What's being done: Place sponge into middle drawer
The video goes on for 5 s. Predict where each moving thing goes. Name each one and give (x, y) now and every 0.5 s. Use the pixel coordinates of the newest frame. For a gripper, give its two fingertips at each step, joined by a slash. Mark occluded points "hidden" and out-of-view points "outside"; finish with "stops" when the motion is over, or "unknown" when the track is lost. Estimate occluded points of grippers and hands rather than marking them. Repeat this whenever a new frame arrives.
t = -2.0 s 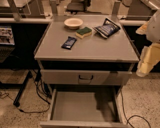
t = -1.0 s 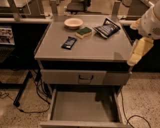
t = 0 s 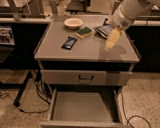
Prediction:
green and yellow sponge: (84, 32) (84, 32) (84, 32) (84, 32) (84, 32) (84, 32) (84, 32) (84, 33) (84, 36) stops
dark blue snack bar: (69, 43) (69, 43) (69, 43) (69, 43) (69, 43) (69, 43) (69, 43) (69, 44) (69, 48) stops
robot gripper: (107, 49)/(107, 22) (107, 50)/(107, 23) (103, 48)/(104, 21) (98, 44)/(98, 19) (92, 40)/(93, 16) (90, 40)/(90, 17) (87, 40)/(88, 17) (86, 40)/(86, 18) (86, 41)/(86, 18) (85, 46)/(86, 25) (84, 48)/(86, 28)

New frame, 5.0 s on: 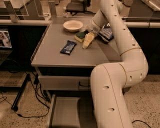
green and yellow sponge: (83, 36) (83, 36) (83, 38) (82, 40) (81, 40) (80, 40) (80, 39) (82, 39) (83, 40) stops
robot gripper: (84, 48)/(86, 28) (84, 48)/(85, 29) (84, 47)/(84, 31) (83, 46)/(82, 34) (82, 45)/(82, 35) (82, 45)/(81, 35) (83, 43)/(81, 34) (85, 43)/(83, 34) (87, 45)/(84, 34) stops

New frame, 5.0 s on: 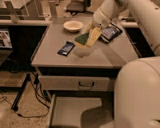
green and yellow sponge: (84, 40) (79, 46) (82, 49) (85, 55) (86, 64) (86, 73) (88, 76) (89, 79) (92, 85) (96, 92) (98, 96)
robot gripper: (88, 46)/(85, 34) (84, 52)/(81, 39) (86, 56)/(84, 42) (88, 63)/(87, 48) (88, 73)/(90, 56) (85, 83)/(90, 66) (85, 86)/(92, 70) (86, 88)/(94, 74) (88, 94)/(96, 80) (92, 100)/(100, 88) (94, 104)/(103, 93)

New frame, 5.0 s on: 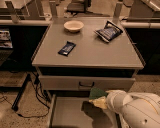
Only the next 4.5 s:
green and yellow sponge: (98, 96) (99, 98) (101, 102) (105, 108) (109, 113) (107, 113) (104, 113) (102, 113) (100, 112) (102, 112)
robot gripper: (94, 104)/(103, 93) (95, 105)/(104, 95) (97, 110)/(105, 101) (101, 115)/(109, 107) (106, 120)/(113, 113) (103, 119)/(110, 112) (101, 118)/(107, 112) (99, 118)/(105, 112) (98, 117)/(104, 112) (99, 117)/(105, 111)

